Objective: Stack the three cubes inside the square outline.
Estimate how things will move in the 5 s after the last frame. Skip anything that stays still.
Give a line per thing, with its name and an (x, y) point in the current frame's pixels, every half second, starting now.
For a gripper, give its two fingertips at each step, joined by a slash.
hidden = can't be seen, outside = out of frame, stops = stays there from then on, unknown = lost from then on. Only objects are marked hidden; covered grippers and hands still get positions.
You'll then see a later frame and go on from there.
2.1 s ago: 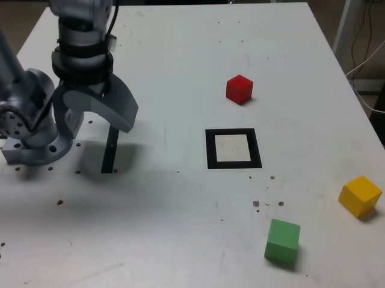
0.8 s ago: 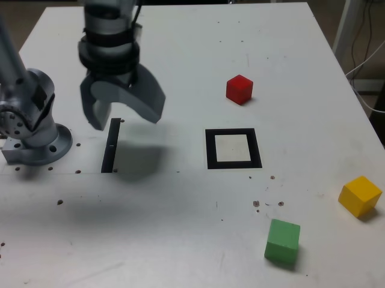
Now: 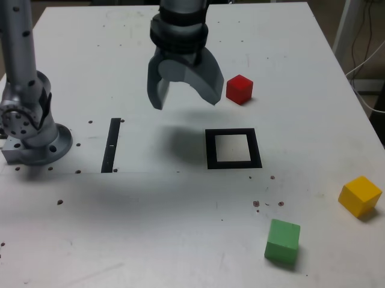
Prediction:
red cube: (239, 89) (239, 89) (239, 89) (239, 89) (239, 89) (239, 89) (237, 89) (232, 88) (226, 83) (222, 78) (228, 105)
gripper: (215, 114)/(164, 101) (242, 96)/(195, 82) (263, 90)/(219, 76) (257, 94)/(220, 70) (257, 100)/(222, 75) (256, 106)/(226, 84) (243, 95)/(230, 86) (243, 96)/(230, 86) (237, 78)/(224, 70) (233, 84)/(217, 78) (237, 106)/(219, 102)

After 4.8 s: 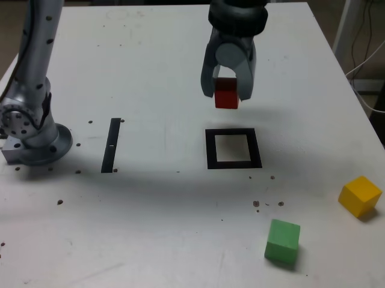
red cube: (227, 93) (230, 119) (232, 135) (233, 142) stops
gripper: (236, 96)/(219, 92) (239, 121)/(220, 117) (239, 139)/(222, 135) (268, 149)/(218, 137) (265, 138)/(215, 127) (275, 116)/(221, 106) (320, 141)/(262, 125) (367, 173)/(302, 153) outside/(332, 182) outside/(334, 181) outside/(340, 172)

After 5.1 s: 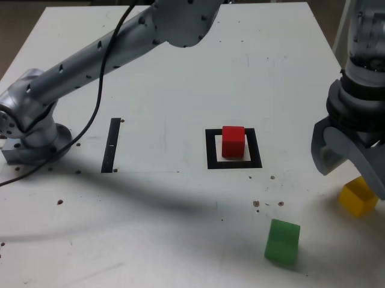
yellow cube: (360, 197) (360, 197) (360, 197) (359, 197) (357, 189) (336, 154) (294, 121) (270, 120) (245, 119) (236, 120) (237, 122)
gripper: outside/(340, 170) outside/(345, 183) (382, 220)/(351, 194) (374, 217)/(353, 199) (374, 216)/(353, 198) (366, 176)/(341, 160) (301, 122)/(277, 111) (263, 119)/(240, 112) (251, 127)/(228, 123) (251, 130)/(229, 126) (252, 131)/(230, 128)

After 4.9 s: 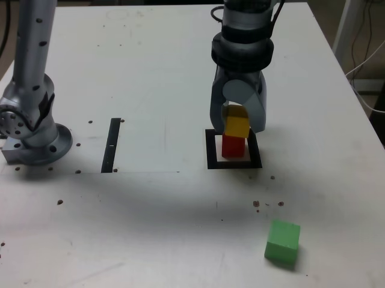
gripper: (253, 131)/(230, 128) (264, 135)/(227, 129) (278, 137)/(223, 128) (277, 122)/(222, 115) (279, 117)/(219, 106) (289, 148)/(225, 129) (298, 216)/(231, 185) (319, 256)/(252, 220) (317, 270)/(254, 234) (306, 271)/(256, 242) (271, 252)/(256, 243)

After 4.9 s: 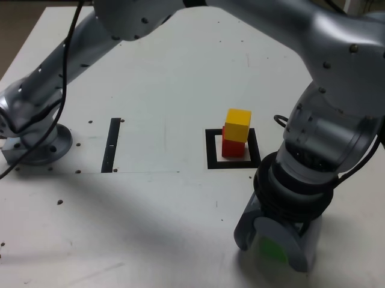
green cube: (279, 241) (267, 218) (247, 167) (229, 110) (231, 96) (235, 102) (239, 107) stops
gripper: (271, 252)/(256, 243) (271, 251)/(256, 242) (249, 188)/(234, 180) (230, 120)/(215, 114) (234, 110)/(219, 106) (240, 116)/(226, 112) (280, 129)/(225, 114) (277, 124)/(220, 109) (256, 93)/(197, 82) (193, 93)/(137, 83) (130, 135)/(76, 124)

